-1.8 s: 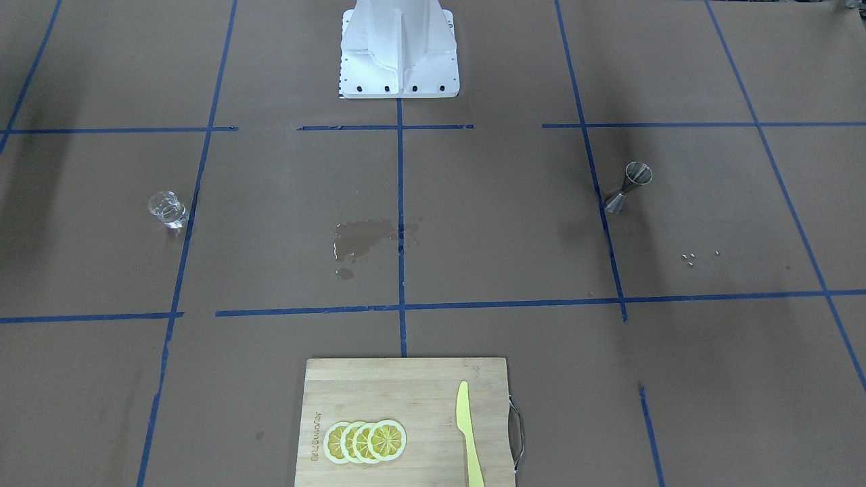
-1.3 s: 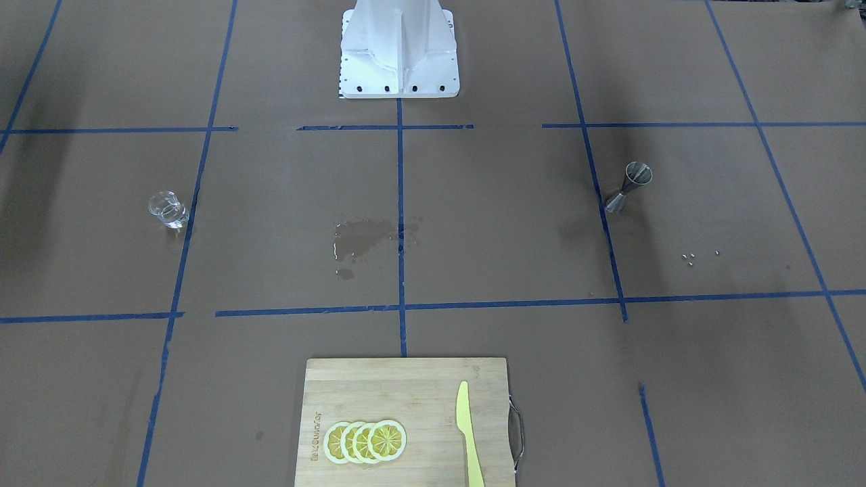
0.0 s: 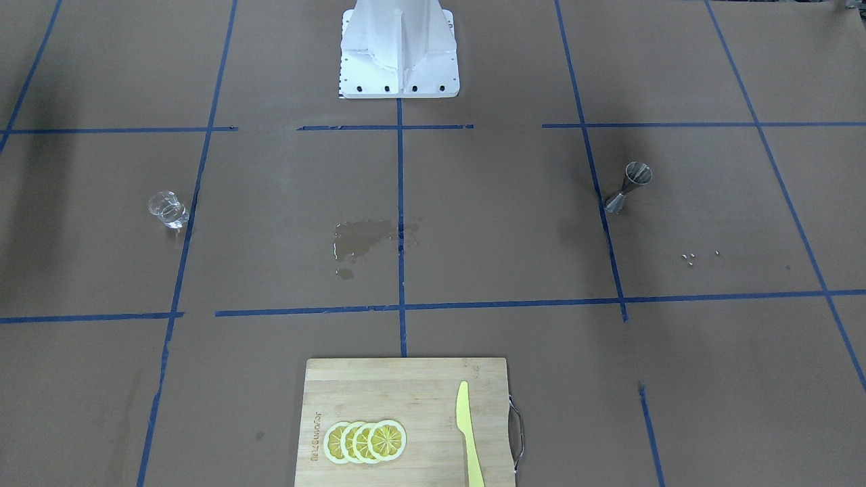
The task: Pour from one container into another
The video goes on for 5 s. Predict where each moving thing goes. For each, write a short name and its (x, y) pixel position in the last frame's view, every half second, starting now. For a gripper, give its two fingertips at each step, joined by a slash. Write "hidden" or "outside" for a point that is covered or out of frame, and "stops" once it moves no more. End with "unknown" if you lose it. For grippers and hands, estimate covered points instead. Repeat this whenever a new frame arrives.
robot's left gripper: outside outside/(852, 197) (799, 216)/(752, 192) (714, 208)/(669, 188) (689, 187)/(641, 170) (669, 178)/(623, 168) (664, 181)/(619, 173) (657, 186)/(613, 179) (651, 192)/(608, 186) (638, 199)/(616, 196) (632, 198)/(610, 195)

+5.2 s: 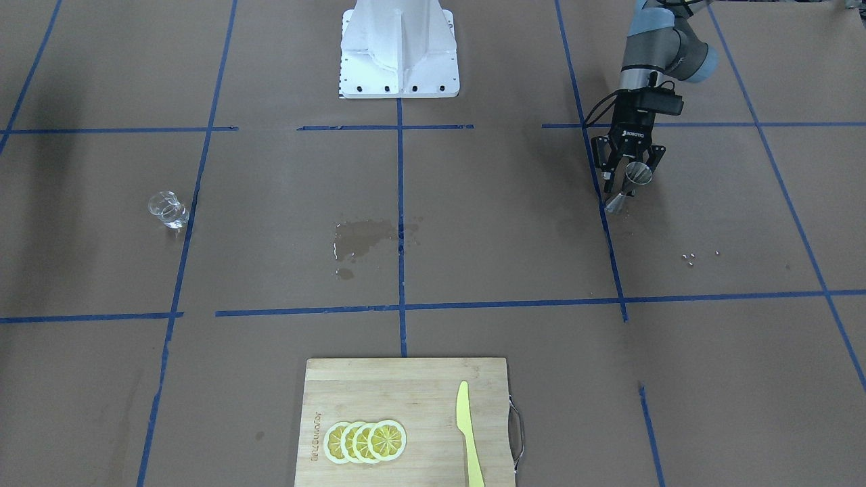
steel double-cone jigger: (626, 188) (626, 188) (626, 188) (628, 187) (630, 186) (610, 176) (590, 165) (554, 169) (502, 189) (450, 207) (428, 213)
robot's left gripper: (629, 198)/(607, 194) (628, 198)/(608, 195) (629, 197)/(609, 194) (629, 198)/(617, 196) (631, 196)/(621, 194) (628, 187)/(618, 185) (601, 173)/(591, 168) (556, 174)/(548, 167) (496, 206)/(492, 197) (439, 225)/(435, 216) (423, 226)/(420, 216)
robot's right gripper: outside outside outside outside outside outside outside outside outside outside (124, 177)/(63, 180)

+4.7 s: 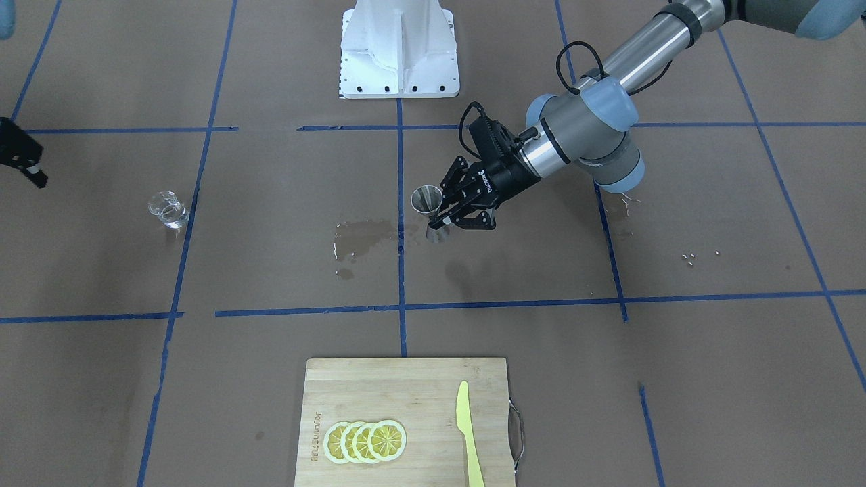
robot's right gripper: (39, 185)/outside (156, 176)/(98, 177) (179, 171)/(124, 171) (183, 181)/(130, 181) (186, 196)/(134, 196) (190, 202)/(139, 202) (199, 211)/(149, 211) (189, 218)/(139, 216) (180, 223)/(145, 222) (172, 226)/(144, 226) (172, 225)/(142, 225)

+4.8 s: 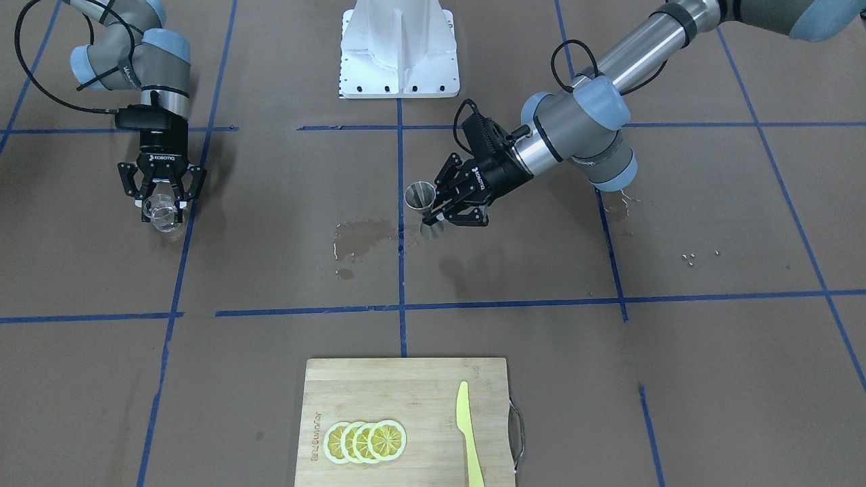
steel double-cone jigger: (426, 210) (426, 209) (426, 208) (418, 204) (409, 200) stops
small clear glass cup: (164, 211) (165, 214) (167, 216) (229, 204) (292, 192) (322, 183) (343, 175) (363, 167) (374, 166) stops
robot's left gripper: (424, 223)/(421, 213) (424, 223)/(421, 213) (420, 218)/(417, 209) (413, 214)/(410, 204) (405, 212)/(402, 203) stops
robot's right gripper: (172, 227)/(143, 226) (173, 224)/(141, 227) (207, 232)/(175, 238) (255, 224)/(222, 232) (312, 206)/(279, 212) (353, 196)/(322, 201) (369, 184)/(341, 187) (378, 182)/(351, 183) (386, 184)/(362, 184) stops

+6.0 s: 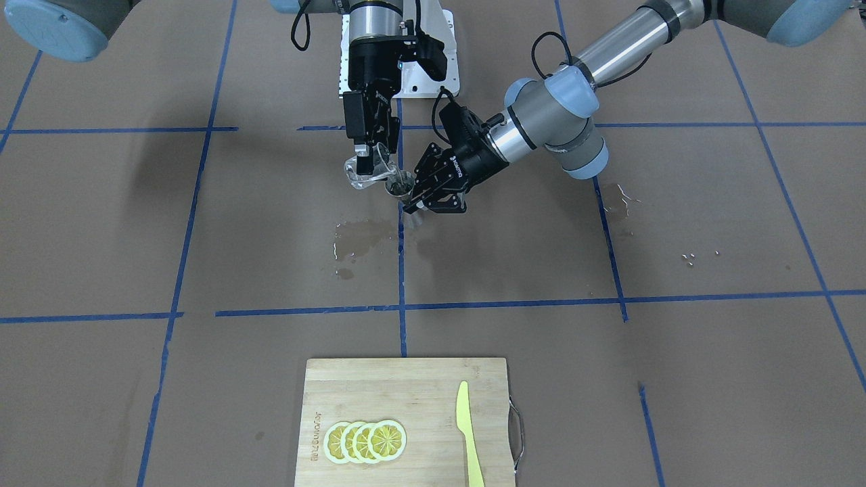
steel double-cone jigger: (407, 199) (407, 199) (407, 199) (407, 199) (407, 199) (407, 199) (407, 199) (409, 199) (421, 198) (434, 196) (447, 195)
small clear glass cup: (369, 168) (368, 168) (366, 168) (364, 168) (367, 164) (371, 159) (375, 154) (375, 158) (358, 169) (340, 180) (322, 191)
robot's left gripper: (404, 211)/(401, 202) (404, 211)/(401, 202) (404, 211)/(401, 202) (404, 211)/(401, 202) (404, 211)/(401, 202) (404, 211)/(401, 202) (405, 211)/(402, 202) (406, 212)/(403, 203) (407, 214)/(404, 204) (416, 216)/(413, 207) (439, 212)/(434, 202)
robot's right gripper: (378, 186)/(364, 181) (376, 187)/(364, 181) (375, 187)/(363, 181) (372, 187)/(361, 181) (372, 186)/(362, 180) (374, 181)/(363, 175) (388, 172)/(370, 167) (383, 182)/(359, 182) (354, 201)/(325, 204) (336, 209)/(306, 212) (333, 211)/(303, 214)

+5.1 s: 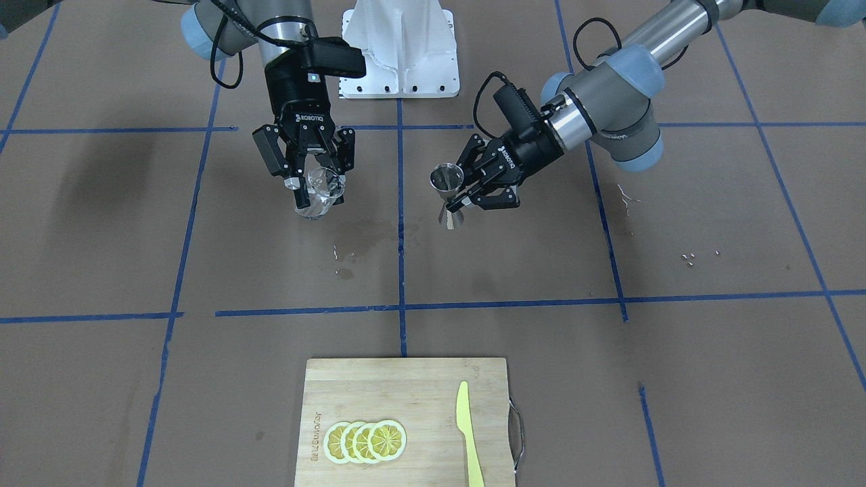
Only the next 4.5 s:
steel double-cone jigger: (449, 195) (517, 184) (584, 173) (649, 172) (689, 169) (678, 165) (669, 163) (664, 164) (659, 165) (656, 165)
robot's left gripper: (446, 210)/(442, 200) (497, 196)/(491, 187) (585, 187)/(577, 178) (662, 186)/(650, 179) (697, 183)/(685, 177) (683, 178)/(671, 173) (670, 176)/(659, 172) (672, 178)/(661, 175) (661, 177)/(650, 174) (645, 178)/(635, 175)

